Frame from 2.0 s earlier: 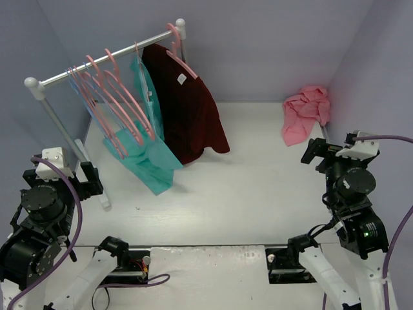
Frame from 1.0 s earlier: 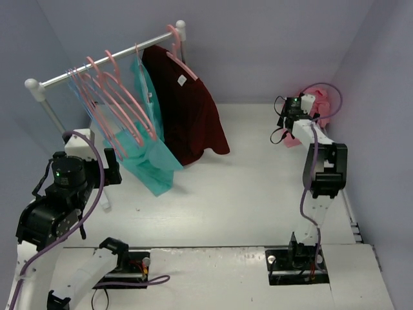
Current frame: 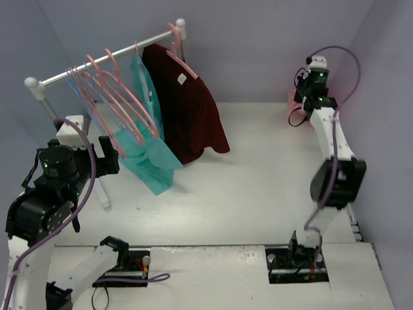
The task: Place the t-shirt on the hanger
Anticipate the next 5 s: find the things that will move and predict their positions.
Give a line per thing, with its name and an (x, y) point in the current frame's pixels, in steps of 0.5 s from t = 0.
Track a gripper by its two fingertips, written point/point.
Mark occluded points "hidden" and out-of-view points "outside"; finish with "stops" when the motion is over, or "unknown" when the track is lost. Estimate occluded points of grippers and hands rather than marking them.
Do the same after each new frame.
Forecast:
pink t-shirt: (308, 102) (269, 165) (254, 189) (254, 188) (254, 188) (251, 187) (231, 184) (219, 182) (218, 181) (210, 184) (207, 184)
robot's left gripper: (90, 152)/(117, 151) (100, 152)/(125, 152) (138, 158)/(158, 159) (208, 162)/(225, 174) (218, 176)/(235, 185) (208, 186)/(208, 186) (182, 170)/(201, 177) (245, 194)/(261, 206) (248, 206)/(248, 206) (226, 185)/(226, 185) (217, 192)/(217, 192)
robot's right gripper: (299, 93)/(299, 93) (237, 147)/(240, 147) (239, 161)/(254, 160) (267, 170)/(280, 174) (278, 170)/(292, 177) (275, 172)/(290, 177) (277, 169)/(292, 174) (294, 168)/(307, 177) (290, 169)/(304, 179) (263, 165)/(276, 169) (247, 170)/(258, 171)

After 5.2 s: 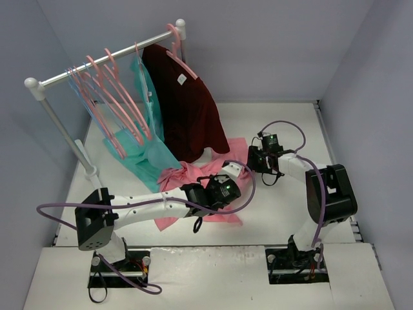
pink t-shirt: (206, 183) (205, 181) (234, 123) (226, 157) (223, 186) stops
robot's left gripper: (217, 192)/(217, 192) (214, 170)/(214, 170) (178, 94)/(178, 94) (206, 165)/(206, 165) (196, 156)/(196, 156) (173, 117)/(196, 119) (69, 111)/(94, 100) (69, 104)/(88, 95) (76, 112)/(89, 106) (77, 118)/(89, 112) (82, 120)/(91, 116)
robot's right gripper: (247, 170)/(256, 171) (255, 147)/(255, 147) (300, 71)/(300, 71) (266, 144)/(266, 144) (254, 161)/(254, 161) (245, 134)/(262, 134) (251, 137)/(269, 135) (247, 150)/(264, 147) (247, 155)/(264, 151) (247, 159)/(263, 156) (247, 160)/(264, 157)

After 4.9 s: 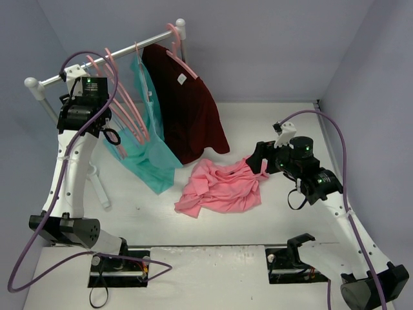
blue wire hanger: (89, 108) (91, 108) (92, 108) (90, 110) (88, 114) (89, 114) (85, 114) (72, 119) (84, 155) (103, 173) (120, 174)
robot's left gripper: (81, 118)/(90, 114) (85, 130)/(95, 126) (89, 138)/(98, 133) (89, 143)/(99, 139) (91, 140)/(100, 135) (95, 145)/(104, 140) (98, 141)/(98, 141) (89, 139)/(89, 139) (98, 171)/(98, 171) (119, 197)/(119, 197) (132, 200)/(132, 200)

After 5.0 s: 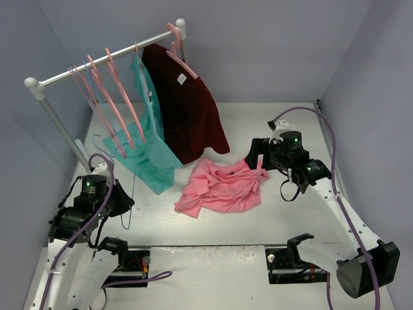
blue wire hanger: (121, 174) (133, 178) (148, 175) (167, 170) (180, 163) (185, 162) (195, 167) (208, 171) (213, 170) (220, 171) (225, 164)
robot's left gripper: (133, 201)/(133, 201) (137, 212)/(137, 212) (143, 203)/(143, 203) (152, 202)/(152, 202) (163, 191)/(163, 191) (165, 192)/(165, 192) (175, 192)/(175, 192) (186, 198)/(186, 198) (190, 192)/(190, 192) (195, 193)/(195, 193) (202, 175)/(202, 175)
robot's right gripper: (246, 159)/(264, 158) (245, 158)/(263, 157) (249, 157)/(263, 155) (253, 163)/(262, 163) (248, 161)/(257, 160) (248, 162)/(255, 161) (253, 162)/(253, 162) (253, 152)/(253, 152) (252, 153)/(252, 153) (251, 150)/(251, 150) (247, 131)/(248, 131)

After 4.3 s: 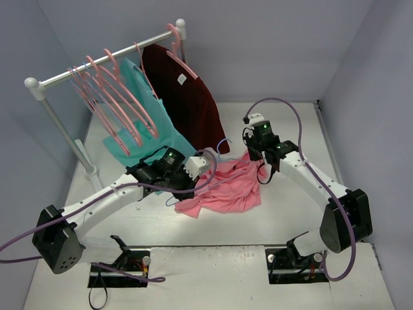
pink t-shirt: (225, 185) (228, 182) (231, 179) (235, 176) (241, 175) (244, 174) (242, 175) (242, 175) (243, 174) (251, 175) (254, 174)
blue wire hanger: (218, 173) (223, 166) (228, 160) (235, 156) (245, 157) (250, 155) (243, 154) (239, 153) (237, 152) (249, 145) (252, 139)
robot's left gripper: (193, 196)/(193, 196) (200, 181)/(200, 181) (214, 185)/(214, 185) (222, 183)/(222, 183) (223, 178)/(223, 178) (230, 175)/(230, 175) (227, 173)/(227, 173) (225, 173)/(225, 173) (219, 171)/(219, 171) (207, 139)/(219, 152) (215, 148)/(233, 152)
robot's right gripper: (252, 152)/(252, 152) (249, 131)/(249, 131) (244, 140)/(245, 139) (236, 144)/(236, 143) (236, 152)/(238, 151) (242, 157)/(248, 151) (263, 150)/(278, 135) (258, 144)/(267, 128) (254, 140)/(254, 140) (265, 145)/(265, 145) (272, 138)/(272, 138)

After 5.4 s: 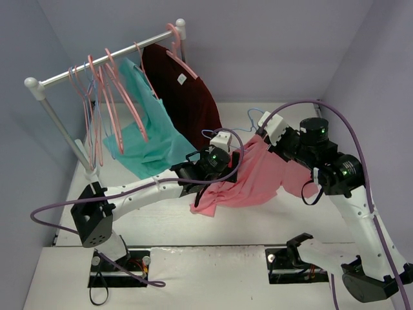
pink t-shirt: (254, 174) (254, 175) (254, 176) (249, 174) (246, 170) (239, 161) (234, 163) (236, 168) (230, 161) (227, 159) (225, 160)
blue wire hanger: (252, 139) (252, 141) (252, 142) (252, 148) (250, 144) (242, 132) (234, 138) (231, 144) (227, 132) (224, 127) (222, 128)
robot's left gripper: (217, 166)/(234, 170) (214, 156)/(231, 158) (221, 167)/(229, 168) (201, 145)/(201, 145) (196, 132)/(196, 132) (207, 115)/(207, 115) (210, 136)/(210, 136) (212, 146)/(212, 146) (212, 126)/(212, 126) (206, 117)/(213, 122) (152, 106)/(163, 118)
robot's right gripper: (271, 138)/(271, 138) (272, 140)/(272, 140) (271, 141)/(271, 141) (272, 149)/(272, 149) (273, 153)/(273, 153) (264, 119)/(264, 119) (253, 148)/(253, 148) (249, 147)/(249, 147) (246, 128)/(246, 128) (244, 123)/(244, 123) (241, 125)/(241, 125)

